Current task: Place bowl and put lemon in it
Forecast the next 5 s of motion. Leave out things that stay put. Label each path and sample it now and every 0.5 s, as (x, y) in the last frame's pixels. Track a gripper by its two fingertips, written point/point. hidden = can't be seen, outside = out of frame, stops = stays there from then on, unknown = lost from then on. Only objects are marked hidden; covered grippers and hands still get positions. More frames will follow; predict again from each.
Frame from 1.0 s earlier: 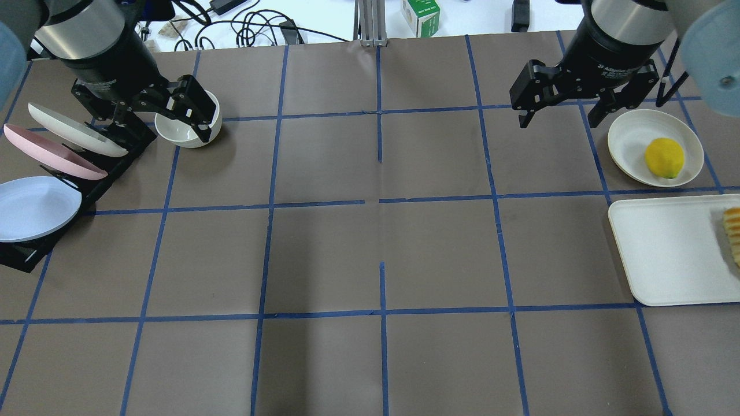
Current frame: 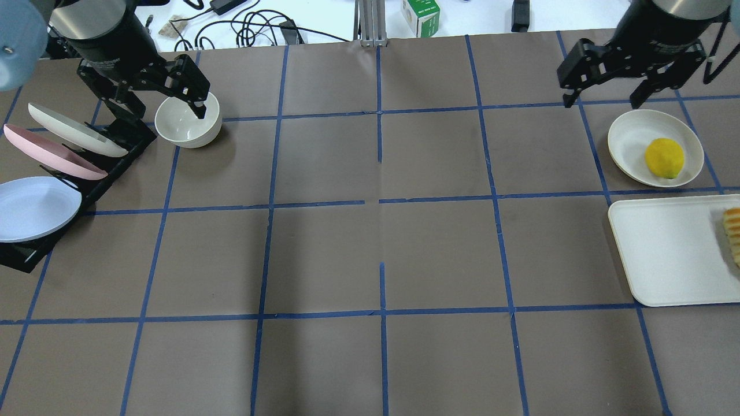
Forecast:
white bowl: (188, 118) (188, 118) (188, 118) (188, 118) (188, 118) (189, 118) (192, 121) (200, 120) (224, 117) (296, 134) (357, 154)
yellow lemon: (665, 158) (665, 158) (665, 158) (665, 158) (665, 158) (665, 158) (676, 150) (718, 127) (736, 114) (667, 113) (568, 117)
robot's left gripper: (145, 114)/(200, 115) (133, 107)/(176, 106) (131, 112)/(167, 115) (143, 121)/(178, 124) (149, 127)/(182, 129) (163, 131)/(175, 132) (167, 128)/(167, 128) (173, 120)/(173, 120) (187, 118)/(187, 118) (272, 131)/(272, 131) (336, 167)/(336, 167)
robot's right gripper: (566, 103)/(628, 104) (683, 99)/(739, 91) (728, 118)/outside (688, 137)/(730, 132) (655, 155)/(692, 152) (644, 160)/(678, 157) (650, 156)/(673, 154) (695, 125)/(725, 121) (739, 116)/outside (656, 115)/(694, 111) (526, 116)/(565, 117)

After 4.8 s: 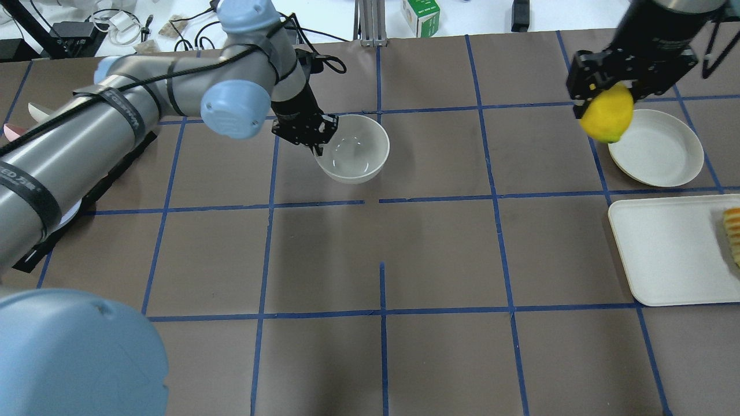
white bowl: (351, 148) (366, 163) (376, 173) stops
yellow lemon: (607, 113) (503, 124) (425, 137) (394, 153) (372, 168) (367, 178) (371, 181) (376, 180) stops
robot's left gripper: (323, 155)/(323, 155) (343, 180)/(343, 180) (324, 169)/(352, 164) (248, 138)/(292, 132) (170, 119)/(225, 113) (167, 140)/(224, 135) stops
robot's right gripper: (566, 115)/(605, 114) (469, 120)/(506, 124) (403, 133)/(438, 138) (383, 143)/(416, 147) (355, 168)/(383, 169) (357, 174)/(383, 175) (361, 180)/(386, 181) (356, 173)/(395, 172) (358, 150)/(405, 149) (397, 140)/(456, 142) (440, 131)/(502, 131)

